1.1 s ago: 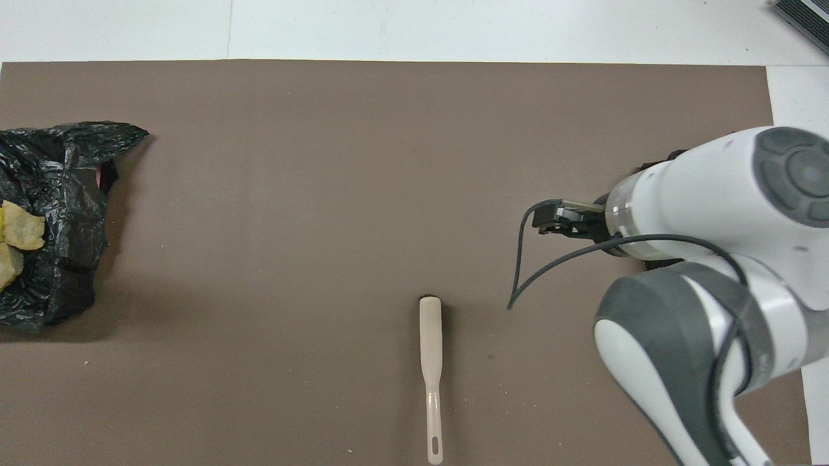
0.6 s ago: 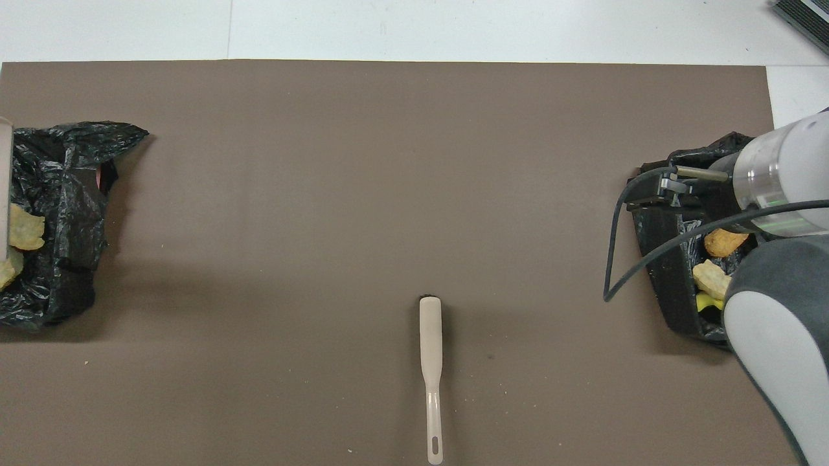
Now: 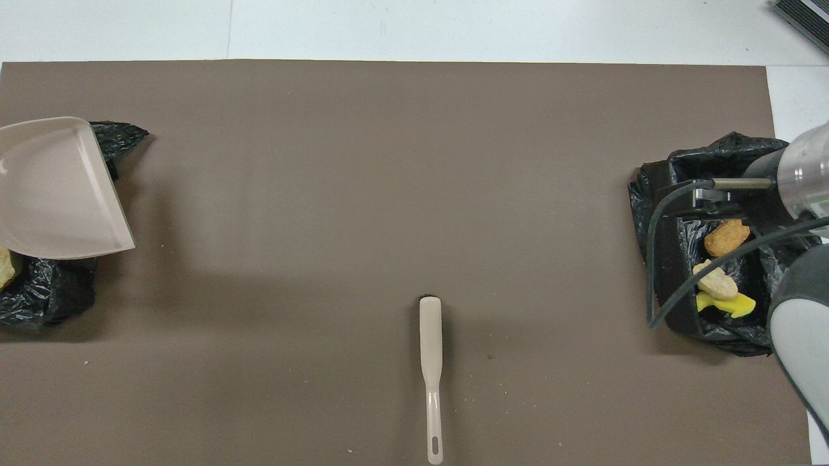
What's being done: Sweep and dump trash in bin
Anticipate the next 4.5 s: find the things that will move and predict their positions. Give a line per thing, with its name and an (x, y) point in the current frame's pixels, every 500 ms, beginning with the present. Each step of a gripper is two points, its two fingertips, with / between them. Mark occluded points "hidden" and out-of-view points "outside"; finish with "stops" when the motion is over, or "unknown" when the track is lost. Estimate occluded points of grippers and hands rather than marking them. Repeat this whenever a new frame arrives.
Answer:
beige dustpan: (54, 192) (142, 207) (243, 206) (331, 193) (390, 181) (407, 177) (419, 178) stops
robot's left gripper: outside (59, 259)/(49, 242) (191, 267)/(178, 255) (312, 269)/(297, 262) (383, 255)/(367, 252) (406, 248)/(390, 247) (428, 240)/(388, 236) (359, 205)/(311, 209) (265, 182)/(217, 184) (154, 186)/(94, 183)
robot's right gripper: (742, 216)/(664, 212) (752, 211)/(672, 206) (752, 206)/(672, 201) (754, 213)/(675, 208) (754, 218)/(675, 212) (756, 214)/(678, 207) (757, 215)/(681, 206) (759, 215)/(683, 206) (757, 215)/(680, 206) (756, 205)/(680, 196)

